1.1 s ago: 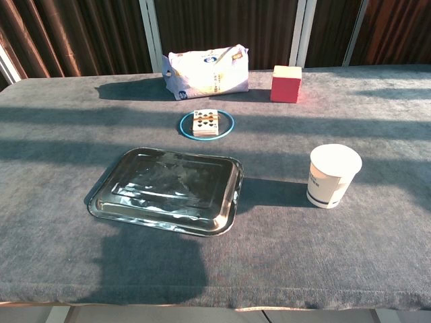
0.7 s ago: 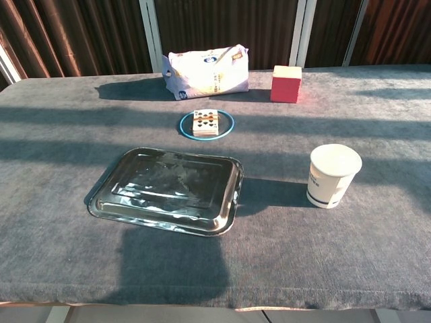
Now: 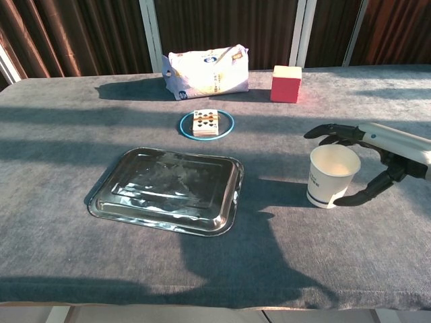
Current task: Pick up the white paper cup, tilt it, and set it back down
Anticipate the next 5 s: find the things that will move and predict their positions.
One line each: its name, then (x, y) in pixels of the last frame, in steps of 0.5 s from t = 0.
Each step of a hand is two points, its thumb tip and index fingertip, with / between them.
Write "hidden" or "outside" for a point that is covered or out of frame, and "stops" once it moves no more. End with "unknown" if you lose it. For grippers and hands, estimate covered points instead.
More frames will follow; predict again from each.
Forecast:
white paper cup: (333, 176) (344, 165) (362, 152) (373, 176) (372, 177) (371, 177) (373, 170) (377, 151) (378, 154) (369, 160) (366, 163)
five-fingered robot hand: (335, 202)/(305, 136) (329, 186)/(320, 152) (352, 180)/(338, 145) (379, 200)/(347, 167) (380, 201)/(334, 151) (386, 197)/(342, 140) (389, 182)/(369, 151) (397, 154)/(370, 135) (392, 152)/(358, 149) (391, 156)/(339, 139) (410, 159)/(351, 102)

